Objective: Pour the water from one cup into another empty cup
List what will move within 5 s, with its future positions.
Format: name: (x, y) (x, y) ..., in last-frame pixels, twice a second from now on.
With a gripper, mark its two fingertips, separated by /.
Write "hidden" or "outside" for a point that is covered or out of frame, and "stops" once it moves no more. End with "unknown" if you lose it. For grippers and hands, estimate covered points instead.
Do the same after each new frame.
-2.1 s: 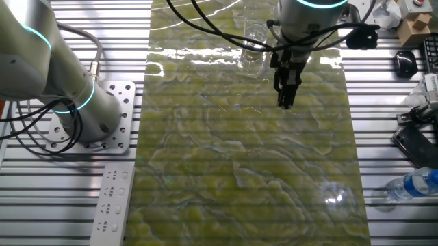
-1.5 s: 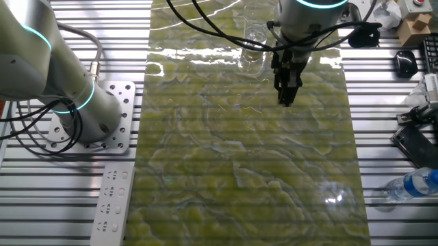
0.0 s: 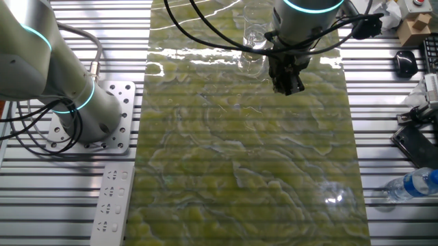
gripper: (278, 90)/(278, 90) (277, 89)/(277, 89) (275, 88)/(275, 88) (278, 84)/(278, 84) (281, 77)/(282, 78) (279, 73)/(285, 76) (276, 68)/(293, 77) (278, 68)/(291, 77) (281, 70)/(288, 75) (279, 68)/(291, 76) (275, 66)/(293, 76)

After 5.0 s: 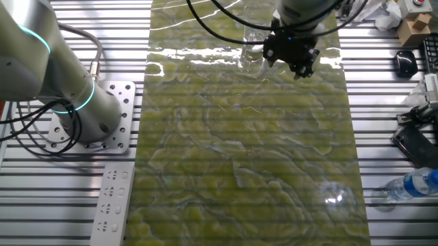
gripper: (275, 66)/(295, 75) (275, 63)/(290, 68) (264, 48)/(281, 52) (252, 45)/(273, 48) (245, 43)/(266, 46) (242, 39)/(263, 43) (243, 40)/(262, 42) (245, 40)/(259, 42) stops

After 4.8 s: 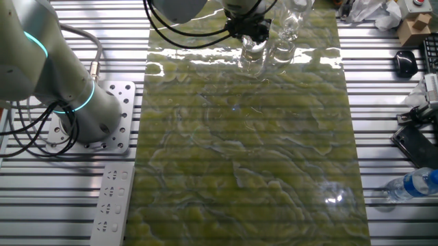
gripper: (243, 41)/(256, 43) (246, 40)/(253, 41) (249, 41)/(253, 42) (248, 41)/(254, 42) (248, 42)/(253, 43) (251, 41)/(256, 42) (253, 40)/(258, 41) (251, 39)/(256, 40) (251, 43)/(256, 44) stops

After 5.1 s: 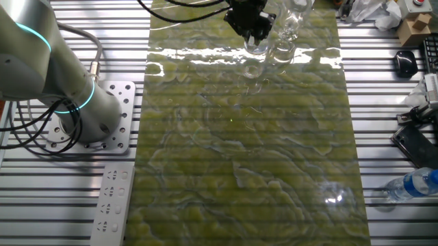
clear glass cup: (260, 30) (261, 29) (267, 29) (273, 30) (278, 31) (282, 32) (284, 31) (285, 27) (286, 25) stops
gripper: (251, 41)/(256, 42) (252, 39)/(257, 40) (259, 38)/(264, 40) (267, 39)/(273, 41) (276, 36)/(281, 38) (278, 35)/(284, 37) (278, 32)/(284, 34) (279, 27)/(284, 29) (279, 25)/(284, 27) (278, 22)/(284, 24) (280, 19)/(285, 21)

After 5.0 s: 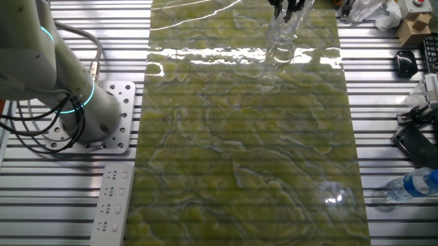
gripper: (280, 19)/(285, 21) (281, 18)/(286, 19) (281, 16)/(286, 17) (282, 14)/(287, 15) (282, 14)/(287, 15) (282, 13)/(288, 14) (282, 13)/(288, 14) (283, 12)/(289, 13) (284, 9)/(290, 10) stops

